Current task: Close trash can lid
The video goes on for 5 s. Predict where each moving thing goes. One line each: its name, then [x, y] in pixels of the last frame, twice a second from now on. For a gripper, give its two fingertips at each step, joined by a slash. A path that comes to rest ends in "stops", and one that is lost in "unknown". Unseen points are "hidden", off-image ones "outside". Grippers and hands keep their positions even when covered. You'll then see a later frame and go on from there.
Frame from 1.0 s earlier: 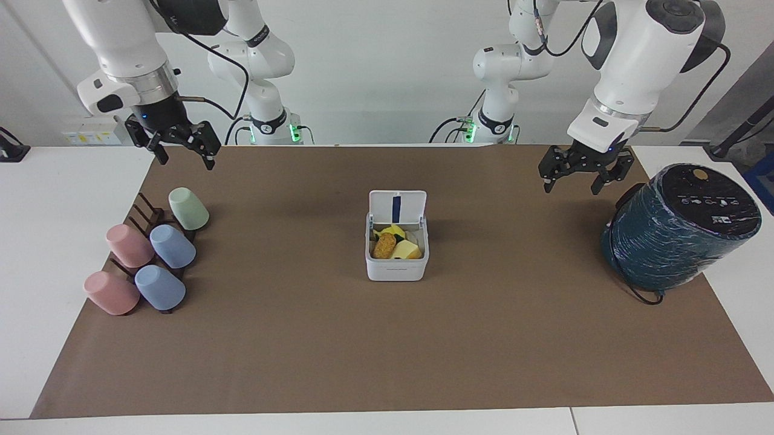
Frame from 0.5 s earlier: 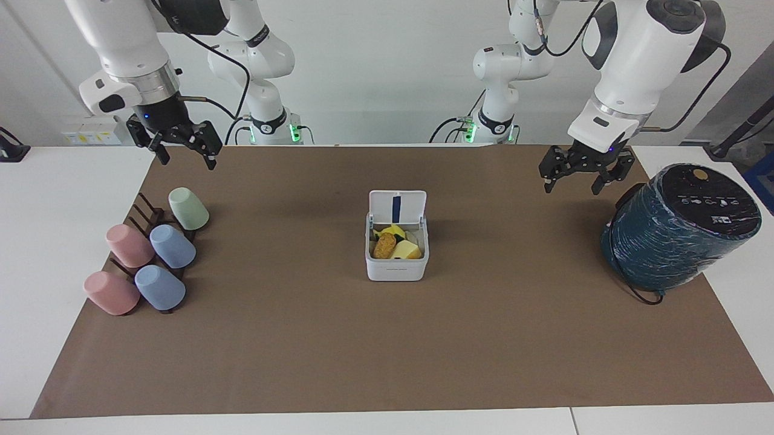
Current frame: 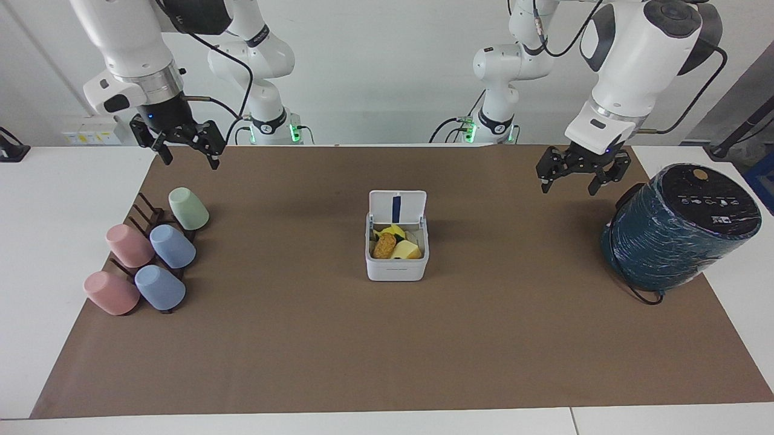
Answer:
white trash can lid: [398, 207] [398, 207] [398, 207] [398, 207] [398, 207] [397, 213] [397, 220] [397, 231] stops
right gripper: [544, 192]/[591, 195] [534, 190]/[580, 192] [512, 187]/[557, 188] [425, 169]/[440, 168] [409, 182]/[414, 182] [399, 204]/[402, 204] [397, 223]/[400, 223] [398, 242]/[401, 242] [396, 249]/[400, 249] [396, 247]/[400, 248] [434, 228]/[438, 230]

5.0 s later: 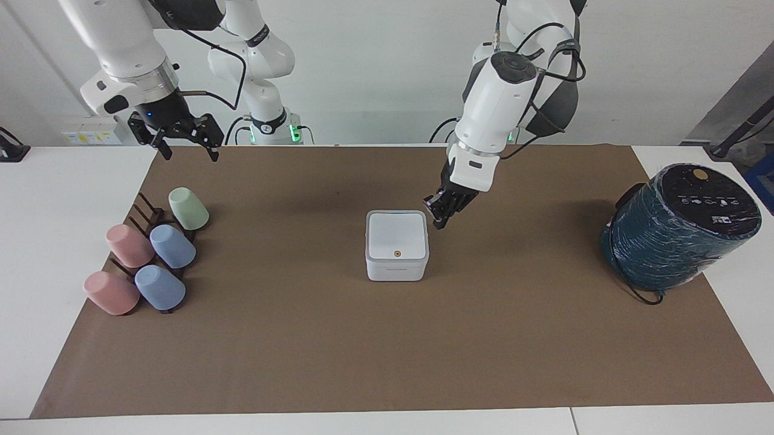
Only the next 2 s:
right gripper: [437, 227]/[440, 228] [494, 210]/[499, 211] [535, 195]/[542, 195] [552, 189]/[562, 189] [549, 189]/[574, 189]

